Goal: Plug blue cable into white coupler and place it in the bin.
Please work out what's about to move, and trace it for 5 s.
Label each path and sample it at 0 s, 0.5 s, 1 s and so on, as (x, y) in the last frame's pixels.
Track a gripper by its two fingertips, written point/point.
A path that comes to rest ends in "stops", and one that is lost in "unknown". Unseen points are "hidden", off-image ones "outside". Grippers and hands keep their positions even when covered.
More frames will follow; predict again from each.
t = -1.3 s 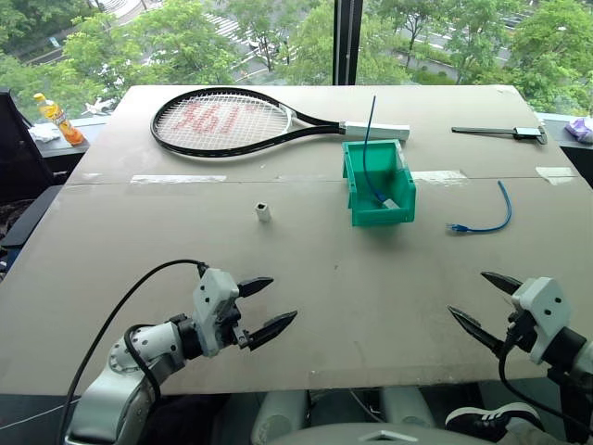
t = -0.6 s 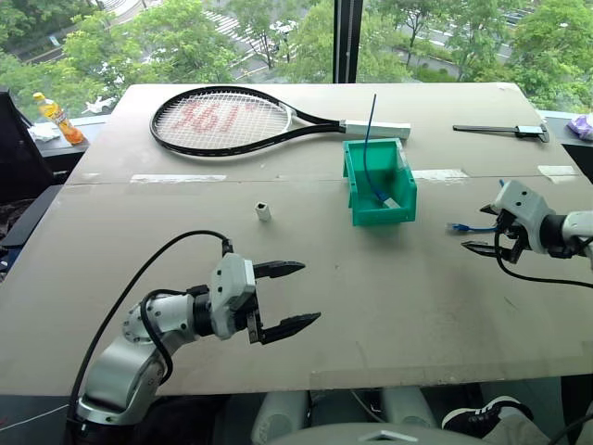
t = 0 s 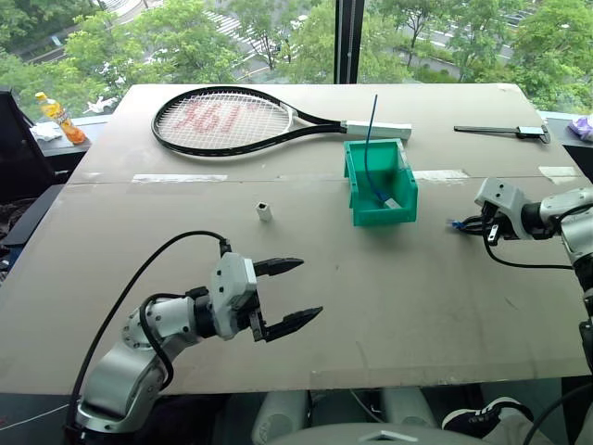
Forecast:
blue ethernet cable: (496, 220) (460, 237) (425, 255) (397, 269) (403, 268) (431, 226) (446, 201) (447, 199) (445, 200) (439, 201) (439, 204)
left gripper: (304, 261)/(323, 307) (314, 260)/(329, 305) (324, 259)/(334, 304) (336, 260)/(341, 301) (351, 277)/(353, 294) (371, 251)/(372, 259) (380, 228)/(382, 238) (379, 228)/(382, 238) (347, 217)/(353, 232) (267, 198)/(282, 216) (242, 191)/(257, 213)
right gripper: (458, 222)/(457, 229) (450, 240)/(443, 261) (442, 258)/(428, 293) (451, 277)/(429, 324) (453, 272)/(421, 312) (433, 256)/(407, 270) (400, 232)/(389, 233) (389, 221)/(385, 224) stops

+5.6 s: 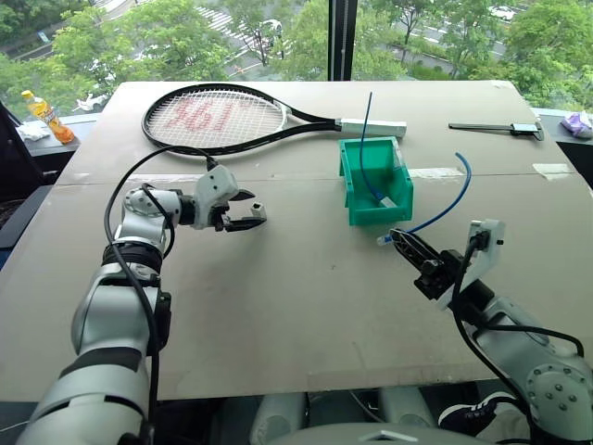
blue ethernet cable: (441, 209) (442, 211) (428, 204) (392, 191) (361, 187) (347, 188) (339, 191) (328, 196) (322, 200) (328, 199) (339, 192)
white coupler: (258, 212) (258, 212) (284, 221) (335, 246) (346, 253) stops
left gripper: (256, 196)/(267, 219) (262, 203)/(269, 217) (289, 216)/(295, 228) (341, 242)/(346, 254) (351, 250)/(356, 263) (350, 251)/(355, 263) (351, 252)/(355, 264) (351, 252)/(356, 264) (352, 253)/(357, 264) stops
right gripper: (393, 229)/(389, 232) (394, 231)/(390, 234) (387, 231)/(383, 235) (369, 231)/(364, 237) (352, 232)/(349, 240) (346, 235)/(344, 243) (343, 236)/(343, 244) (341, 238)/(341, 245) (339, 241)/(338, 248) (342, 240)/(341, 248) (349, 233)/(347, 242)

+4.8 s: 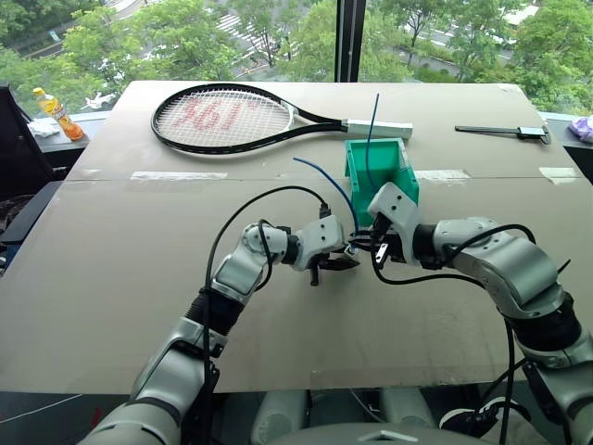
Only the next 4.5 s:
blue ethernet cable: (338, 193) (339, 192) (340, 191) (336, 196) (334, 200) (331, 175) (341, 123) (354, 118) (363, 149) (368, 168)
white coupler: (350, 253) (350, 253) (350, 253) (350, 254) (350, 256) (355, 226) (373, 179) (381, 172) (378, 191) (375, 202)
left gripper: (355, 251)/(360, 263) (355, 251)/(360, 263) (355, 251)/(360, 263) (355, 252)/(360, 263) (355, 252)/(360, 263) (360, 224)/(366, 234) (380, 177)/(386, 185) (359, 173)/(369, 186) (306, 199)/(323, 220) (274, 214)/(296, 241)
right gripper: (349, 234)/(347, 242) (349, 233)/(347, 242) (348, 233)/(347, 241) (346, 237)/(345, 245) (344, 240)/(344, 247) (396, 216)/(374, 242) (473, 216)/(426, 247) (499, 229)/(449, 257) (495, 235)/(451, 263) (493, 238)/(452, 267)

